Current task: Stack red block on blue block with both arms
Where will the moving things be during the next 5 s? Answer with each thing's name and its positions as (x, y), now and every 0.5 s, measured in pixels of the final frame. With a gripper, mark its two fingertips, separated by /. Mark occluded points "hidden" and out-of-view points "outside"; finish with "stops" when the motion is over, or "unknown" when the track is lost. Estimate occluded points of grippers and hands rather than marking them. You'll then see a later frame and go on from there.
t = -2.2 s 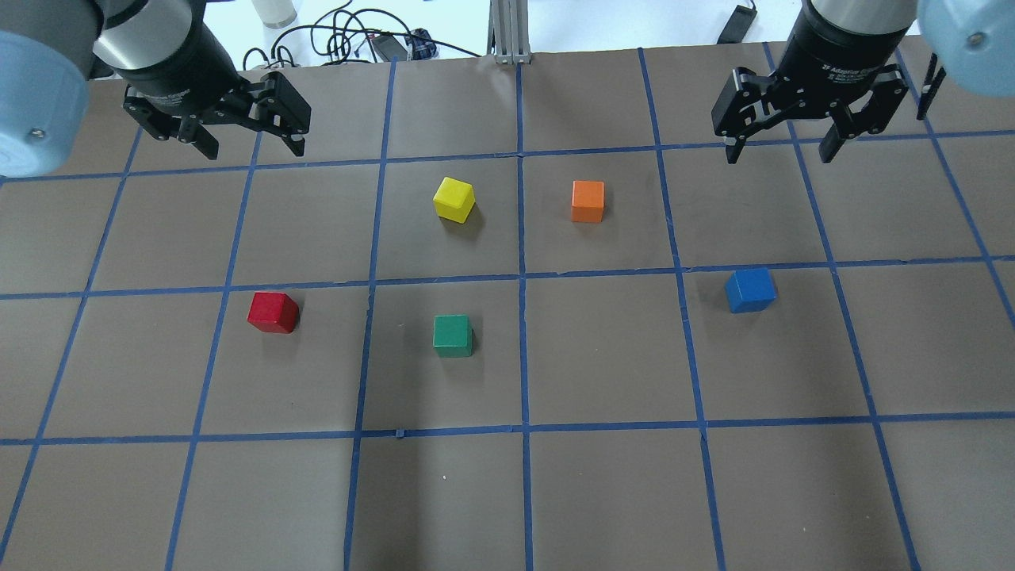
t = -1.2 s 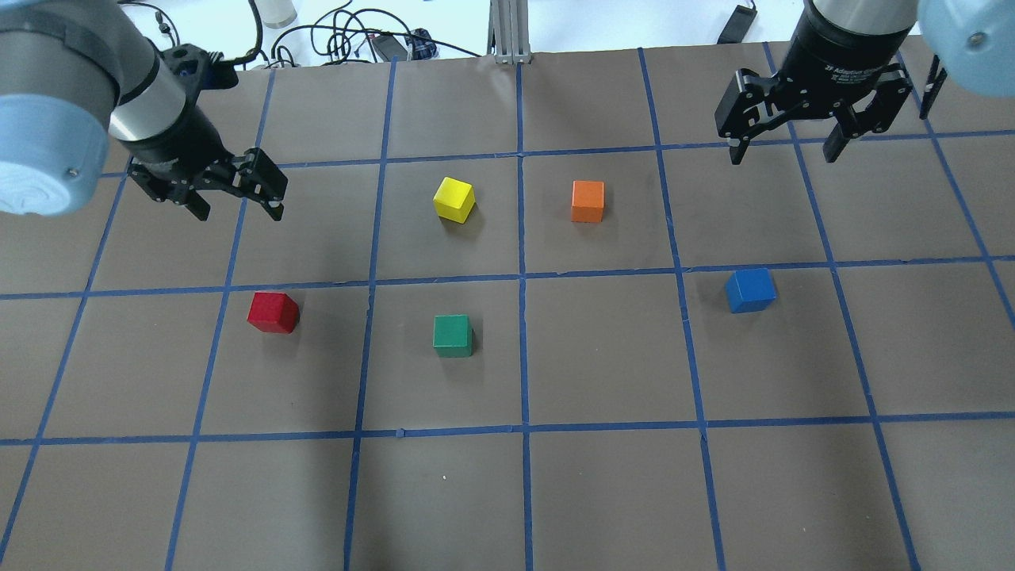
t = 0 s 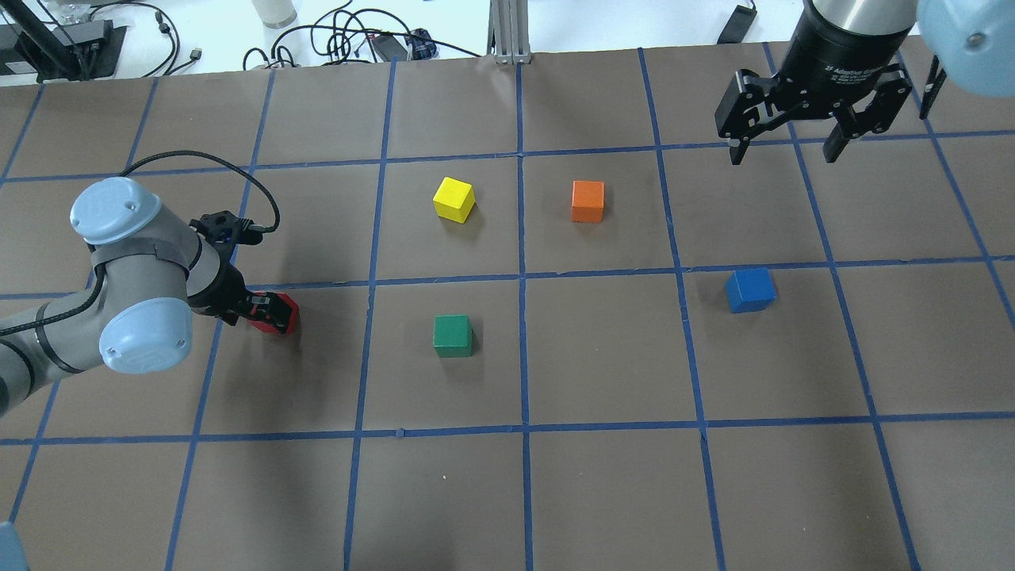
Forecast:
red block: (274, 312) (270, 307) (334, 258) (409, 247) (488, 269) (567, 290) (583, 306) stops
robot's left gripper: (233, 319)/(283, 326) (251, 308)/(282, 310) (296, 251)/(329, 252) (440, 240)/(475, 238) (529, 276)/(564, 274) (557, 295)/(592, 295) (554, 297)/(604, 298) (489, 246)/(550, 242) (366, 182)/(433, 171) (265, 174)/(340, 161) (250, 166)/(327, 153)
robot's right gripper: (735, 158)/(820, 157) (735, 160)/(820, 158) (735, 160)/(820, 159) (735, 160)/(820, 159) (736, 160)/(821, 159) (736, 160)/(821, 158) (736, 159)/(821, 158) (729, 162)/(814, 163) (643, 196)/(721, 200) (574, 230)/(643, 230) (558, 259)/(620, 254)

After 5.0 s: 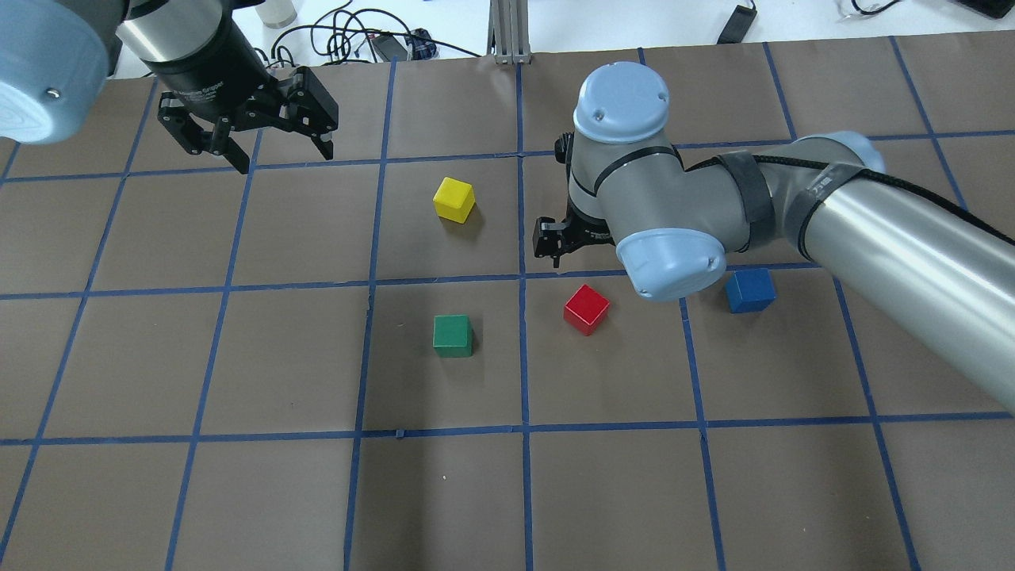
red block: (587, 309) (587, 309) (588, 310) (609, 304) (669, 283) (709, 276) (748, 270) (758, 270) stops
robot's right gripper: (558, 259)/(619, 255) (549, 287)/(602, 270) (558, 313)/(601, 292) (578, 303)/(607, 288) (666, 275)/(701, 267) (736, 261)/(774, 260) (735, 260)/(771, 258) (739, 260)/(775, 258) (738, 265)/(774, 262) (738, 266)/(774, 263) (731, 263)/(788, 259)

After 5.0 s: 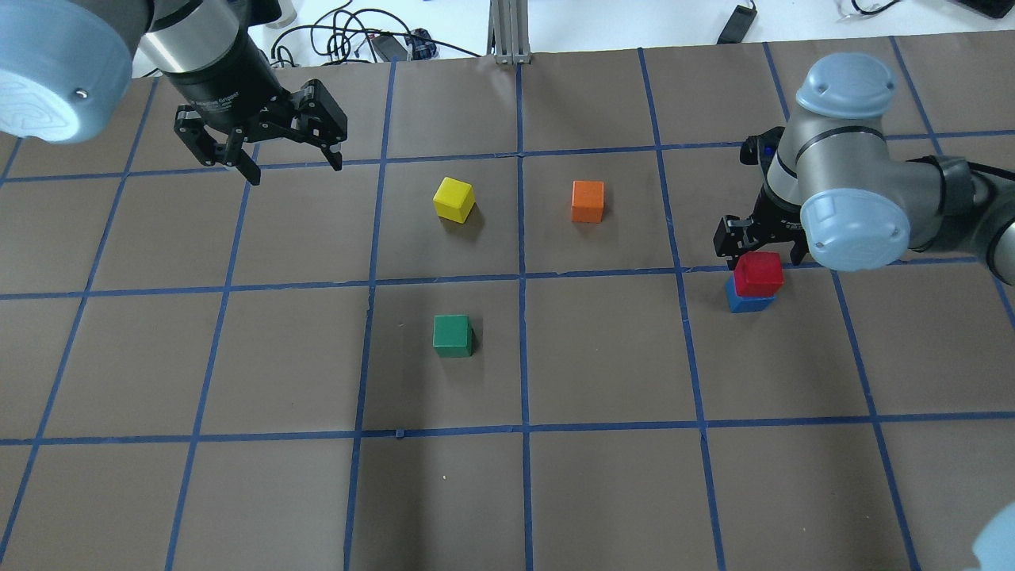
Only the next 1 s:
robot's left gripper: (261, 178)/(336, 165) (264, 180)/(339, 167) (278, 184)/(355, 174)
robot's right gripper: (732, 262)/(788, 258) (745, 204)/(815, 197) (699, 168)/(781, 160)

